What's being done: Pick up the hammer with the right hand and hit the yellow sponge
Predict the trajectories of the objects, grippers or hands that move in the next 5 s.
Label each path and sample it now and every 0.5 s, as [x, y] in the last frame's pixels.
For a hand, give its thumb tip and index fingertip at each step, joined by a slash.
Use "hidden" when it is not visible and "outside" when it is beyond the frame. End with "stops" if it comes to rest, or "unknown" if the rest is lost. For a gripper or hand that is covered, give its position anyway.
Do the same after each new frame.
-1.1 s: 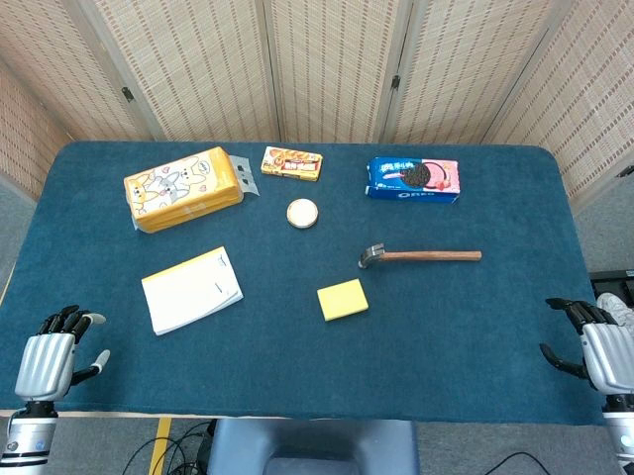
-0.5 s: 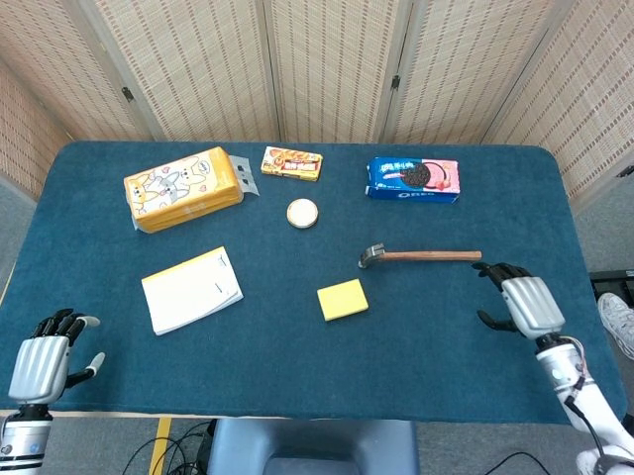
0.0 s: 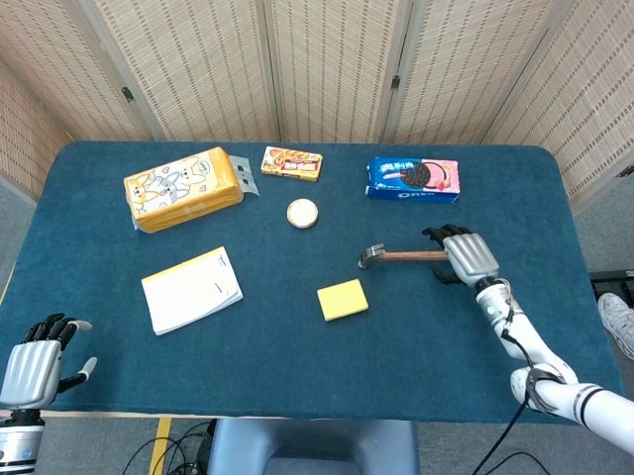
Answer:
claw hammer with wooden handle: [417, 255] [417, 255] [417, 255] [417, 255] [417, 255] [418, 254] [423, 253] [432, 253] [442, 251] [444, 254] [426, 271]
left robot hand: [94, 359]/[90, 327] [92, 361]/[88, 328] [88, 362]/[84, 326] [86, 363]/[81, 326] [84, 365]/[79, 325] [84, 366]/[79, 326] [85, 368]/[80, 328] [86, 370]/[82, 330] [88, 370]/[84, 329] [91, 369]/[87, 328] [94, 367]/[91, 325]
right robot hand: [434, 270]/[423, 233] [412, 266]/[400, 240] [401, 264]/[389, 247] [399, 263]/[388, 247] [398, 263]/[388, 247] [399, 263]/[390, 248] [402, 262]/[393, 249] [408, 261]/[401, 248] [415, 256]/[410, 244] [417, 259]/[411, 248] [399, 280]/[390, 268]

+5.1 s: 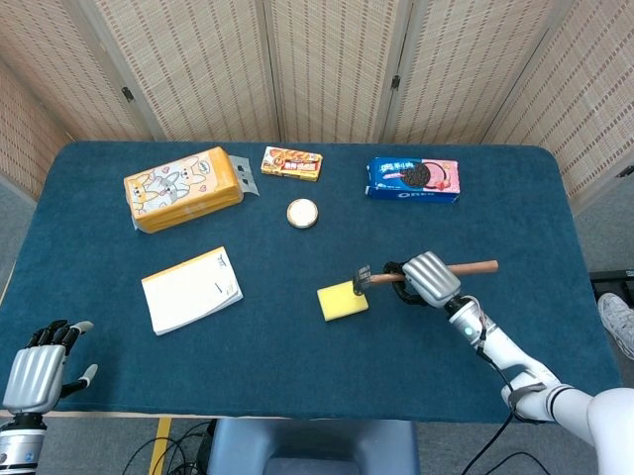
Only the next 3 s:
claw hammer with wooden handle: [422, 274] [406, 276] [407, 272] [405, 274] [408, 268] [409, 261] [398, 271]
left robot hand: [95, 366]/[92, 325] [89, 368]/[85, 329] [89, 369]/[85, 328] [88, 370]/[84, 329] [89, 370]/[85, 329] [88, 368]/[84, 328] [83, 368]/[78, 328]
right robot hand: [395, 284]/[386, 272] [381, 286]/[372, 275] [380, 282]/[371, 271] [378, 285]/[369, 273] [381, 277]/[373, 265] [384, 264]/[376, 239] [378, 265]/[372, 214]

